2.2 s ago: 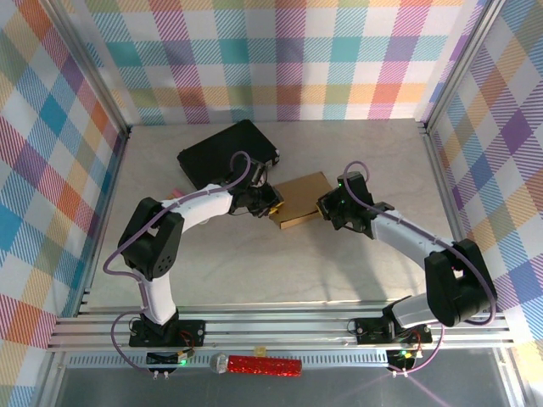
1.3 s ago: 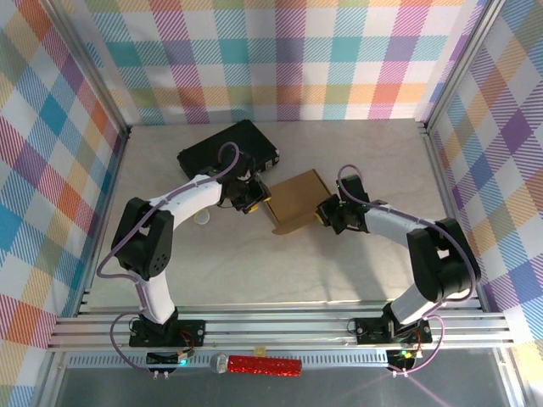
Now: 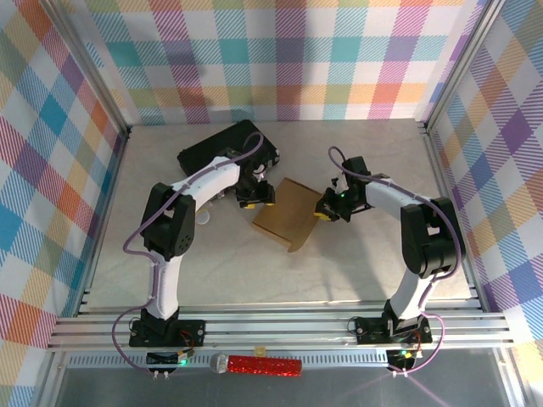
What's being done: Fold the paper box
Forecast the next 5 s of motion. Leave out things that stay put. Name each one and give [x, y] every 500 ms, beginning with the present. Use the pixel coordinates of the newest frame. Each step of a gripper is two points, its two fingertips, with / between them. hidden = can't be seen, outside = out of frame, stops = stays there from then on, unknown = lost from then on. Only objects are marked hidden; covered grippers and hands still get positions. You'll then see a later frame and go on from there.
brown cardboard box: [289, 213] [290, 214] [290, 215] [290, 215] [289, 214] [288, 210] [287, 203] [286, 198] [284, 197] stops
robot's left gripper: [255, 207]/[270, 205] [261, 208]/[275, 203] [256, 226]/[273, 221] [260, 228]/[274, 215] [270, 243]/[278, 225] [249, 210]/[256, 204] [244, 206]/[257, 201] [250, 218]/[264, 213] [252, 215]/[265, 210] stops
robot's right gripper: [316, 214]/[318, 215] [321, 195]/[334, 203] [321, 187]/[333, 191] [321, 188]/[335, 189] [320, 180]/[333, 182] [315, 182]/[328, 184] [310, 193]/[324, 194] [311, 204]/[325, 205] [310, 202]/[325, 203] [311, 193]/[327, 192] [304, 188]/[319, 187]

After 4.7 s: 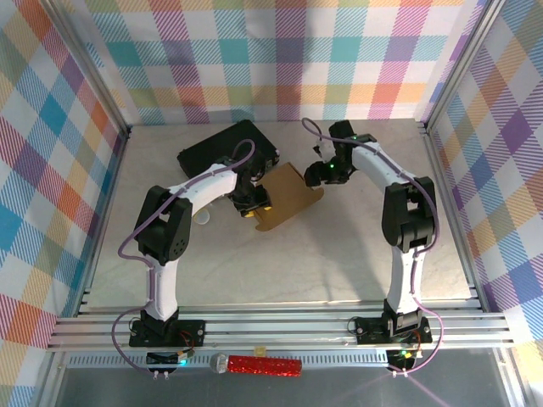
robot's right gripper: [308, 185]/[324, 183] [303, 190]/[318, 189] [304, 200]/[318, 200] [310, 204]/[317, 205] [314, 203]/[320, 206] [318, 208]/[319, 209] [318, 208]/[318, 208] [314, 208]/[320, 213] [316, 209]/[323, 214] [318, 202]/[327, 208] [317, 202]/[327, 207]

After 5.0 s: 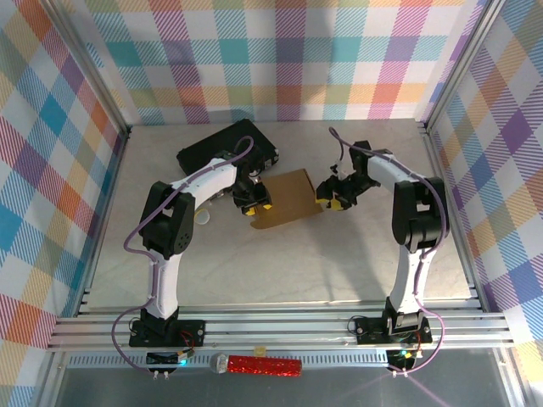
robot's left gripper: [255, 212]/[265, 208] [254, 212]/[265, 208] [253, 211]/[264, 207] [246, 205]/[259, 200] [246, 218]/[258, 213] [250, 219]/[262, 213] [251, 220]/[263, 214] [248, 222]/[260, 215] [246, 223]/[259, 217] [249, 224]/[261, 217] [258, 220]/[262, 217]
robot's right gripper: [317, 201]/[327, 207] [313, 207]/[319, 210] stops

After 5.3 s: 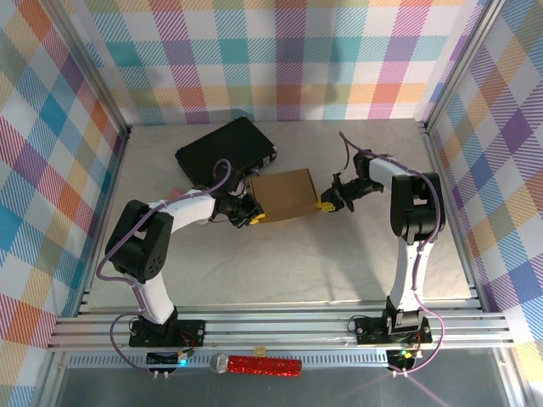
brown cardboard box: [284, 196] [284, 197] [284, 197] [285, 197] [286, 196] [287, 196] [287, 196] [287, 196] [287, 196] [288, 196] [288, 208]
robot's left gripper: [260, 217]/[262, 216] [257, 219]/[263, 215] [248, 215]/[258, 209] [250, 211]/[257, 207] [250, 204]/[255, 202] [248, 205]/[256, 201] [250, 202]/[257, 199] [252, 203]/[256, 201] [253, 204]/[257, 203] [256, 202]/[256, 202] [256, 219]/[256, 219]
robot's right gripper: [317, 208]/[317, 208] [317, 208]/[317, 208] [318, 208]/[319, 209] [320, 207]/[320, 207] [320, 207]/[320, 207] [320, 207]/[321, 208] [320, 207]/[320, 207] [320, 207]/[320, 207] [320, 207]/[320, 207] [318, 205]/[323, 209] [320, 177]/[333, 189]

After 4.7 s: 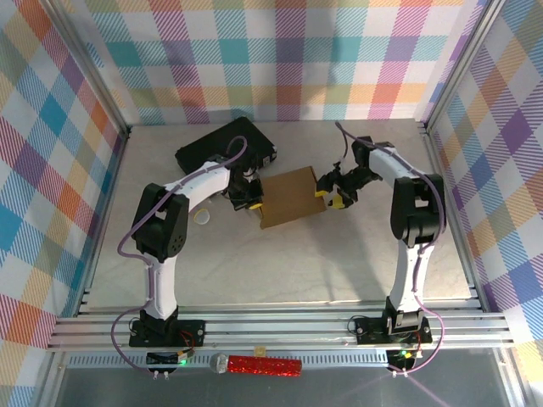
brown cardboard box: [289, 197] [288, 215] [288, 215] [289, 209] [290, 203] [291, 201] [291, 200] [291, 199] [290, 197] [286, 193] [280, 193]
robot's left gripper: [258, 206]/[258, 206] [254, 221]/[254, 221] [254, 222]/[254, 222] [256, 220]/[256, 220] [244, 213]/[255, 206] [238, 207]/[247, 188] [255, 208]/[258, 187] [262, 212]/[260, 192] [265, 211]/[264, 197] [257, 211]/[256, 198] [249, 214]/[248, 202]
robot's right gripper: [316, 196]/[328, 205] [321, 186]/[334, 200] [315, 206]/[324, 222] [306, 207]/[315, 223] [307, 202]/[311, 212] [309, 192]/[312, 203] [309, 194]/[312, 206] [309, 194]/[312, 206] [309, 188]/[315, 208] [321, 169]/[333, 188] [310, 181]/[319, 182]

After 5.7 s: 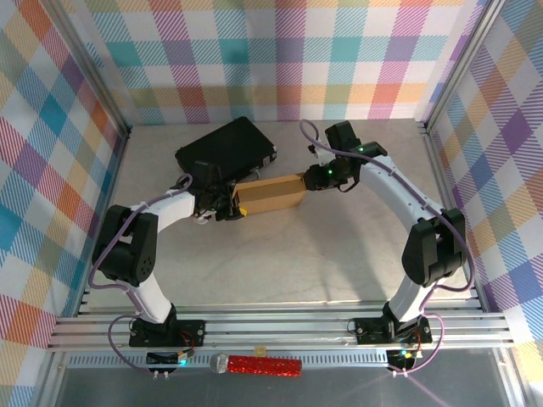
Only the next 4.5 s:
brown cardboard box: [271, 194] [269, 194] [269, 193] [268, 191] [267, 188] [265, 187] stops
robot's left gripper: [244, 211]/[242, 199] [244, 210]/[242, 199] [244, 210]/[243, 199] [244, 211]/[242, 196] [238, 206]/[235, 189] [225, 206]/[224, 189] [204, 177]/[210, 169] [217, 183]/[229, 181] [218, 174]/[228, 174] [224, 173]/[229, 173]
robot's right gripper: [307, 185]/[314, 183] [303, 179]/[309, 178] [303, 178]/[305, 177] [304, 174]/[304, 174] [302, 171]/[302, 171] [299, 169]/[299, 169] stops

